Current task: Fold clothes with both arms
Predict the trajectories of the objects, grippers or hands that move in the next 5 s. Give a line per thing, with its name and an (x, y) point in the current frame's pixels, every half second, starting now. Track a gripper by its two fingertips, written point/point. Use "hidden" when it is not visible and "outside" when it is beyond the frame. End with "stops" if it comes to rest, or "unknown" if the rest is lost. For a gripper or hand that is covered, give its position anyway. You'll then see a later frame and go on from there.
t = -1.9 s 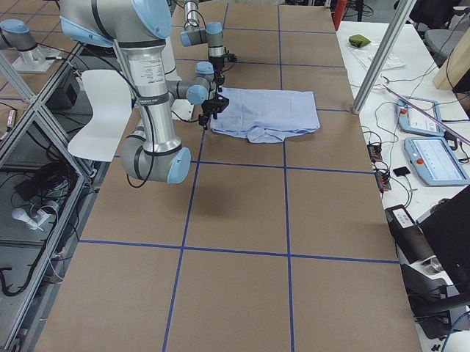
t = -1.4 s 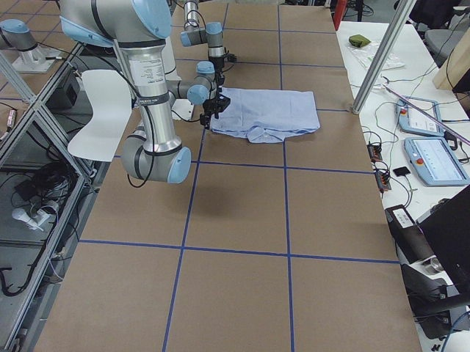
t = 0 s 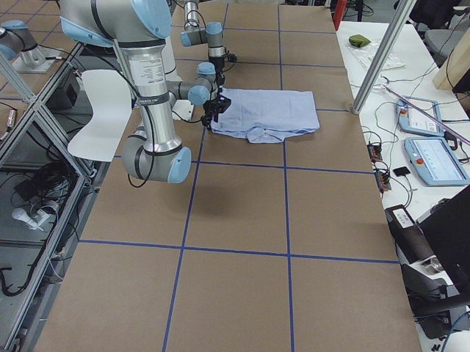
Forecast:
light blue shirt: (266, 114) (267, 114) (266, 114) (262, 112) (257, 111) (254, 111) (250, 112) (254, 112) (258, 111) (263, 110) (268, 111)
robot's left gripper: (220, 92)/(220, 92) (220, 93)/(220, 93) (220, 92)/(220, 92) (219, 88)/(219, 88) (210, 79)/(210, 79) (202, 73)/(202, 73) (206, 75)/(206, 75) (226, 67)/(227, 67) (246, 65)/(246, 65) (260, 69)/(260, 69) (272, 75)/(272, 75)
robot's right gripper: (215, 123)/(209, 130) (215, 124)/(213, 126) (216, 122)/(216, 122) (213, 113)/(213, 113) (207, 104)/(206, 104) (198, 99)/(197, 99) (207, 103)/(207, 103) (227, 100)/(226, 101) (247, 95)/(247, 96) (264, 92)/(264, 92) (276, 102)/(276, 103)

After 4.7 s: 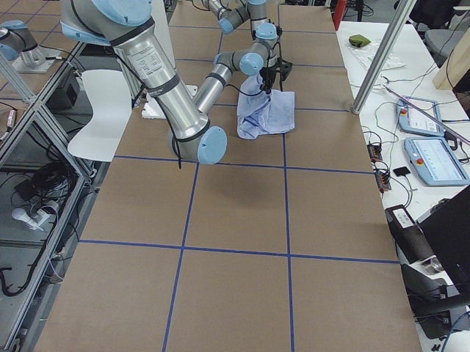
light blue shirt: (265, 110) (270, 111) (275, 112) (279, 114) (284, 116) (289, 117) stops
robot's left gripper: (265, 70)/(265, 70) (277, 78)/(277, 78) (284, 80)/(284, 81) (290, 78)/(290, 78) (295, 81)/(295, 81) (301, 71)/(306, 73) (303, 59)/(311, 61) (302, 35)/(307, 37) (294, 17)/(295, 22) (284, 1)/(282, 8) outside
robot's right gripper: (270, 95)/(270, 96) (279, 104)/(279, 104) (287, 105)/(287, 106) (296, 101)/(296, 102) (299, 101)/(299, 102) (306, 95)/(302, 103) (310, 83)/(303, 97) (324, 95)/(321, 111) (328, 134)/(332, 152) (310, 174)/(318, 196) (279, 213)/(286, 239)

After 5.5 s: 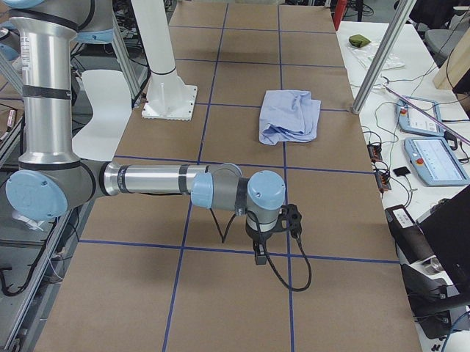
robot's right gripper: (255, 231)/(258, 258) (248, 237)/(251, 265) (251, 236)/(253, 264) (252, 234)/(253, 262) (255, 230)/(254, 257) (255, 226)/(253, 253) (256, 224)/(255, 251) stops

